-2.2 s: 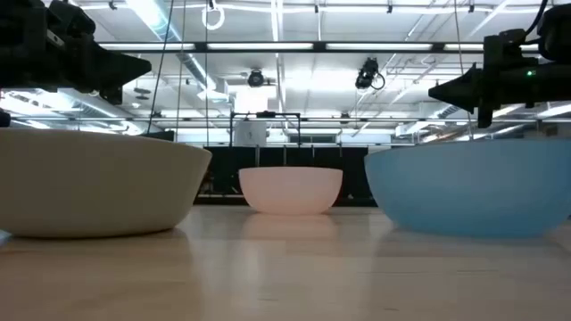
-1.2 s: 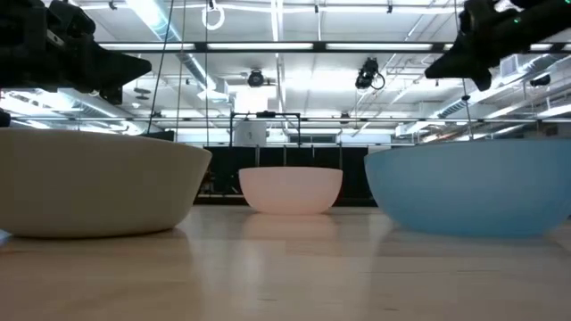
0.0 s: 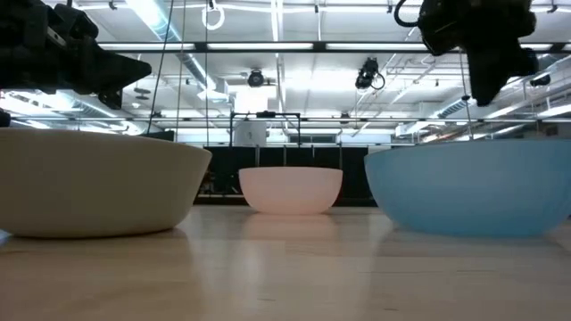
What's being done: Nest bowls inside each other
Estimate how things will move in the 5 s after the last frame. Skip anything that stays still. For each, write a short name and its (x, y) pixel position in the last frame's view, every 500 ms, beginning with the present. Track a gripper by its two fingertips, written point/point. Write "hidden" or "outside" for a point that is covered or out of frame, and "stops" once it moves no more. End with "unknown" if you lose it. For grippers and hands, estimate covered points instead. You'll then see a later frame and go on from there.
blue bowl: (473, 186) (472, 183) (470, 180) (470, 178) (461, 185) (461, 185) (457, 185) (457, 185) (457, 185) (460, 184) (443, 187)
robot's left gripper: (150, 70)/(149, 69) (150, 70)/(149, 69) (150, 70)/(149, 69) (150, 71)/(149, 70) (150, 71)/(149, 70) (150, 71)/(149, 70) (150, 71)/(149, 70) (150, 72)/(149, 70) (150, 72)/(149, 70) (150, 75)/(149, 74) (149, 82)/(148, 82)
robot's right gripper: (482, 99)/(487, 106) (503, 138)/(506, 141) (506, 162)/(510, 163) (497, 160)/(502, 163) (487, 155)/(492, 159) (483, 156)/(489, 160) (482, 154)/(487, 158) (483, 153)/(489, 157) (490, 177)/(495, 179) (482, 215)/(486, 217) (454, 197)/(455, 197)

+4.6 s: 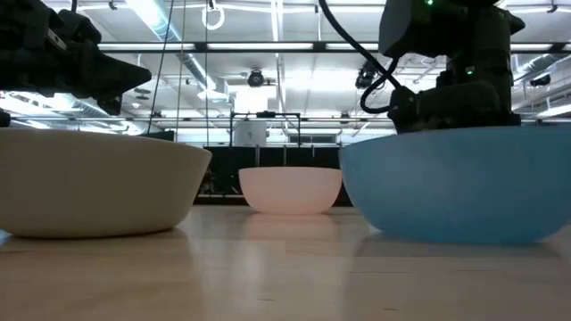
blue bowl: (460, 184) (438, 187) (322, 110) (305, 108) (305, 136) (295, 175) (312, 163) (300, 164) (300, 170) stops
pink bowl: (291, 189) (291, 189) (291, 189) (291, 189) (291, 189) (293, 182) (310, 189) (301, 189) (298, 189) (302, 189) (303, 189)
robot's left gripper: (150, 77)/(149, 76) (149, 83)/(148, 82) (149, 85)/(148, 84) (149, 85)/(148, 83) (150, 81)/(149, 80) (150, 85)/(149, 84) (151, 91)/(150, 90) stops
robot's right gripper: (480, 213)/(483, 214) (446, 195)/(447, 195) (348, 128)/(349, 129) (330, 123)/(331, 123) (328, 148)/(329, 149) (321, 178)/(322, 178) (338, 168)/(339, 168) (324, 167)/(326, 168) (322, 166)/(328, 169) (321, 155)/(329, 159) (321, 124)/(325, 126)

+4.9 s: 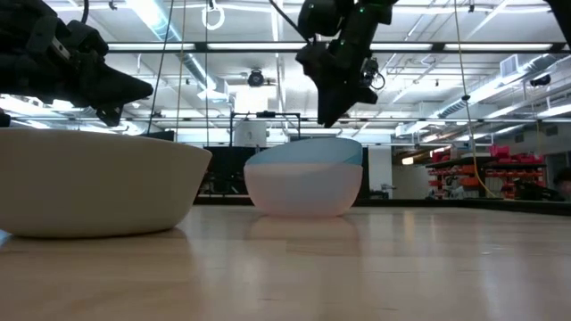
robot's left gripper: (151, 92)/(150, 91) (151, 92)/(150, 91) (151, 92)/(150, 91) (151, 93)/(150, 91) (151, 94)/(150, 92) (151, 94)/(150, 92) (149, 94)/(148, 93) (127, 118)/(126, 115) (116, 129)/(116, 127) (94, 130)/(94, 129) (89, 163)/(89, 162)
robot's right gripper: (321, 124)/(327, 128) (324, 140)/(325, 140) (338, 167)/(338, 167) (330, 155)/(330, 155) (346, 155)/(346, 155) (349, 164)/(350, 164) (340, 151)/(340, 151) (346, 99)/(347, 100) (378, 100)/(383, 102) (391, 96)/(396, 99) (397, 89)/(402, 93)

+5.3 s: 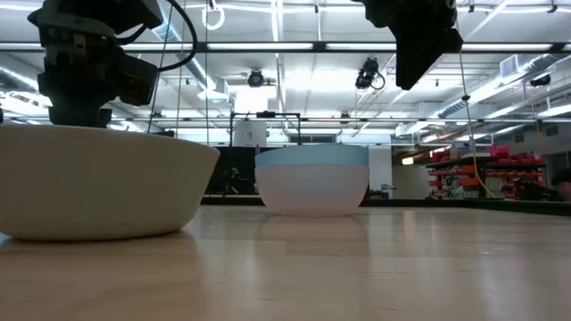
beige bowl: (98, 182) (95, 177) (93, 173) (100, 181) (104, 168) (172, 84) (254, 28) (294, 59) (307, 108) (309, 138) (315, 152)
robot's left gripper: (90, 157)/(90, 153) (90, 156)/(91, 147) (76, 179)/(77, 173) (97, 179)/(97, 176) (111, 177)/(111, 177) (174, 108)/(174, 108) (236, 36)/(236, 36) (274, 67)/(274, 67) (275, 115)/(275, 115) (278, 143)/(278, 143) (282, 156)/(282, 156)
robot's right gripper: (403, 87)/(408, 90) (404, 87)/(409, 90) (403, 86)/(409, 90) (406, 83)/(410, 86) (405, 80)/(409, 84) (404, 77)/(409, 80) (463, 152)/(466, 151) (462, 170)/(464, 168) (458, 166)/(460, 164) (437, 122)/(439, 123) (432, 117)/(434, 118)

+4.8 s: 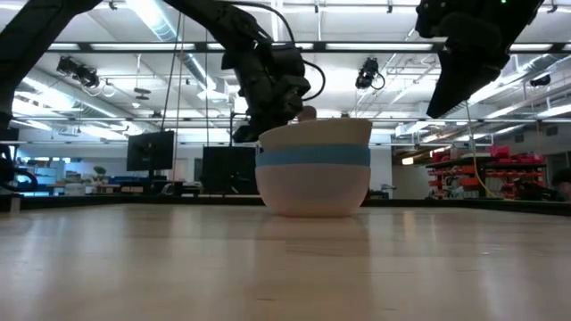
beige bowl: (316, 146) (313, 161) stops
robot's left gripper: (283, 152)/(283, 152) (281, 164)/(281, 164) (280, 163)/(281, 163) (279, 154)/(285, 148) (272, 131)/(280, 123) (250, 97)/(255, 90) (243, 61)/(246, 55) (215, 26)/(217, 21) outside outside outside
robot's right gripper: (433, 117)/(435, 118) (431, 117)/(433, 118) (431, 116)/(433, 118) (430, 116)/(432, 117) (430, 116)/(432, 117) (429, 116)/(431, 117) (430, 115)/(432, 116) (438, 92)/(439, 94) (455, 20)/(453, 27) outside outside

